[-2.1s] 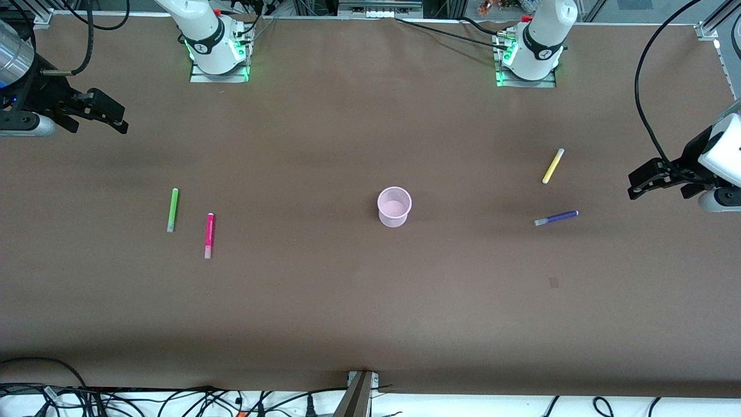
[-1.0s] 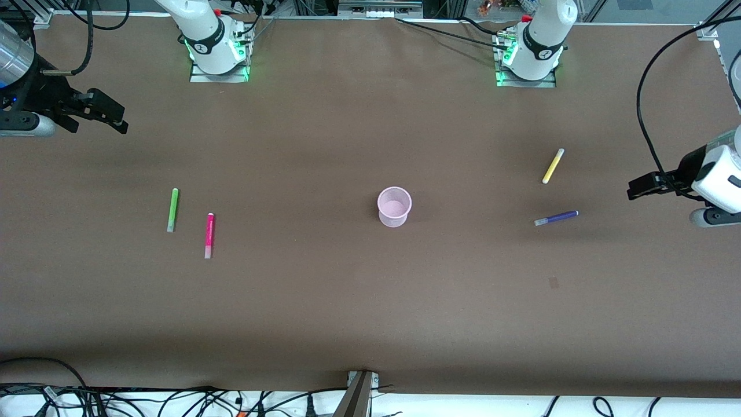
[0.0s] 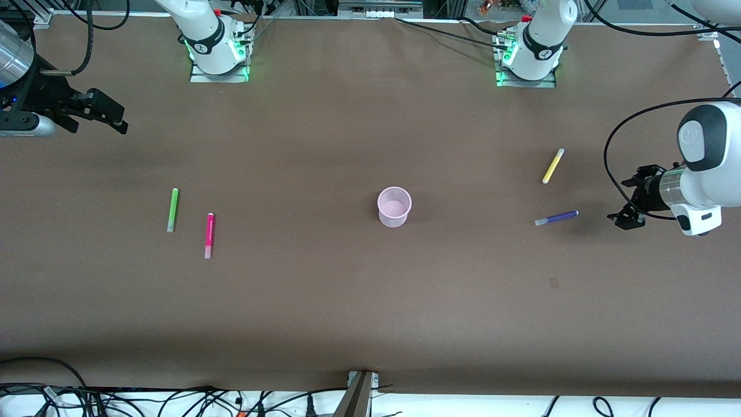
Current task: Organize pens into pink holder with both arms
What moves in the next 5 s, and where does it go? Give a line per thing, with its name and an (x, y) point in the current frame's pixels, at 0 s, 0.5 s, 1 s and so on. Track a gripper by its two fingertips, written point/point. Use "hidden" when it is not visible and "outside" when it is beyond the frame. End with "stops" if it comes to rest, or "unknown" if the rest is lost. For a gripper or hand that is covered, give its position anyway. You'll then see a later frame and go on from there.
purple pen: (557, 218) (557, 218) (557, 218) (557, 218) (557, 218) (557, 218) (557, 218) (557, 221) (557, 229) (508, 215) (441, 201)
robot's left gripper: (609, 218)/(621, 186) (602, 225)/(600, 193) (586, 228)/(581, 198) (577, 228)/(572, 199) (571, 230)/(565, 201) (568, 229)/(563, 208) (566, 226)/(563, 212) (565, 224)/(564, 218) (576, 236)/(575, 230) (523, 222)/(524, 215) (446, 206)/(448, 199)
robot's right gripper: (78, 129)/(123, 130) (78, 129)/(123, 130) (78, 129)/(123, 130) (78, 129)/(123, 130) (78, 129)/(123, 130) (78, 129)/(123, 130) (76, 131)/(121, 133) (75, 132)/(120, 134) (80, 138)/(124, 139) (106, 170)/(147, 170) (140, 196)/(177, 194)

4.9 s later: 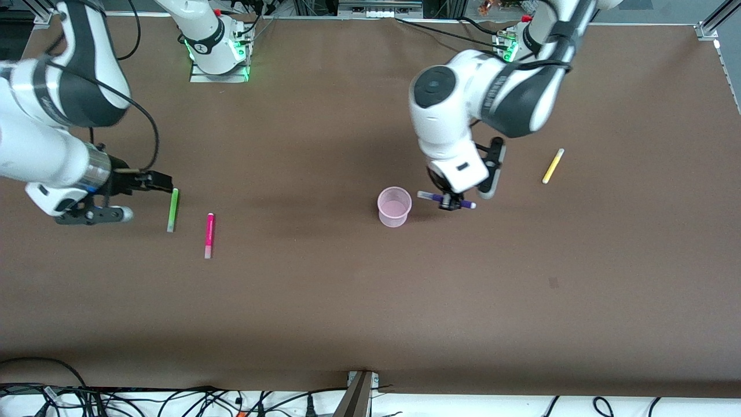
purple pen: (446, 200) (417, 205) (416, 204) (411, 200) (409, 201) (401, 208) stops
pink pen: (210, 235) (210, 235) (210, 235) (210, 235) (210, 235) (210, 235) (207, 236) (209, 234) (228, 224) (275, 206) (333, 186)
robot's left gripper: (455, 206)/(457, 200) (424, 210)/(427, 204) (424, 210)/(426, 204) (415, 203)/(418, 198) (417, 204)/(419, 198) (415, 208)/(422, 196) (420, 218)/(433, 194) (490, 228)/(510, 197) (569, 219)/(598, 190) (634, 199)/(676, 183) (608, 176)/(652, 172)
robot's right gripper: (132, 191)/(169, 189) (173, 214)/(205, 212) (189, 219)/(218, 217) (194, 219)/(219, 217) (197, 220)/(216, 220) (201, 220)/(214, 220) (205, 220)/(211, 220) (206, 220)/(212, 220) (227, 205)/(232, 206) (281, 185)/(285, 188) (346, 163)/(349, 168)

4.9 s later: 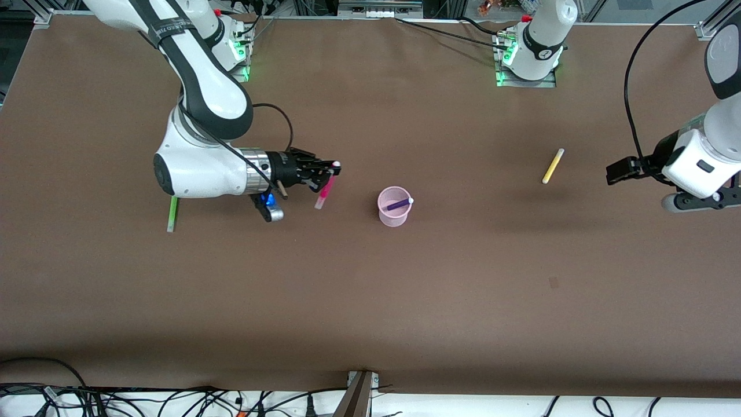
pink pen: (328, 186) (363, 182) (399, 178) (402, 185) (398, 192) (394, 200) (393, 206) stops
robot's left gripper: (610, 180)/(654, 175) (630, 171)/(674, 170) (631, 179)/(676, 179) (633, 171)/(681, 173) (636, 168)/(683, 170) (631, 170)/(679, 173) (627, 175)/(674, 177) stops
robot's right gripper: (336, 166)/(339, 170) (388, 165)/(390, 171) (411, 163)/(412, 169) (414, 168)/(415, 174) (410, 176)/(412, 182) (403, 184)/(404, 190) (400, 191)/(401, 197) (396, 186)/(403, 207) (368, 190)/(384, 212) (278, 190)/(304, 203) (185, 167)/(220, 173)

